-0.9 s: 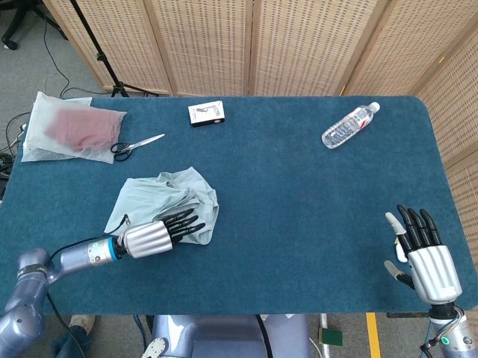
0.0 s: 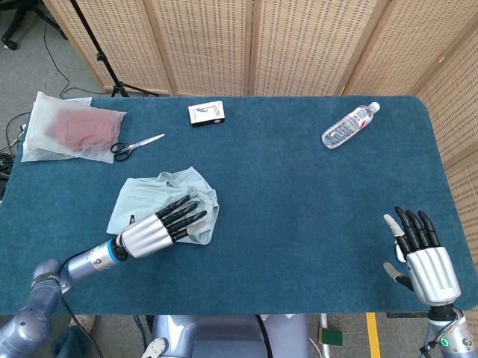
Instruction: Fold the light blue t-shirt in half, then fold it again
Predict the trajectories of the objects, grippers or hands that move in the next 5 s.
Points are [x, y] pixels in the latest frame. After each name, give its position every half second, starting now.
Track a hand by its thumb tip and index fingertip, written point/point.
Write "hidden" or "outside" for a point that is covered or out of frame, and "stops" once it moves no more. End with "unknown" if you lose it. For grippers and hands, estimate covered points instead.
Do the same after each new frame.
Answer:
left robot hand: [173, 236]/[205, 222] [167, 233]/[195, 210] [164, 230]/[195, 207] [156, 227]/[190, 207] [141, 222]/[171, 199] [141, 209]/[162, 176] [168, 202]/[186, 165] [191, 197]/[212, 161] [204, 195]/[227, 161] [208, 194]/[232, 160] [202, 193]/[225, 157]
right robot hand: [385, 263]/[385, 216] [384, 264]/[384, 216] [384, 265]/[383, 216] [384, 265]/[383, 217] [383, 266]/[382, 217] [383, 265]/[382, 217] [384, 263]/[383, 215] [388, 259]/[388, 210] [391, 256]/[393, 206] stops

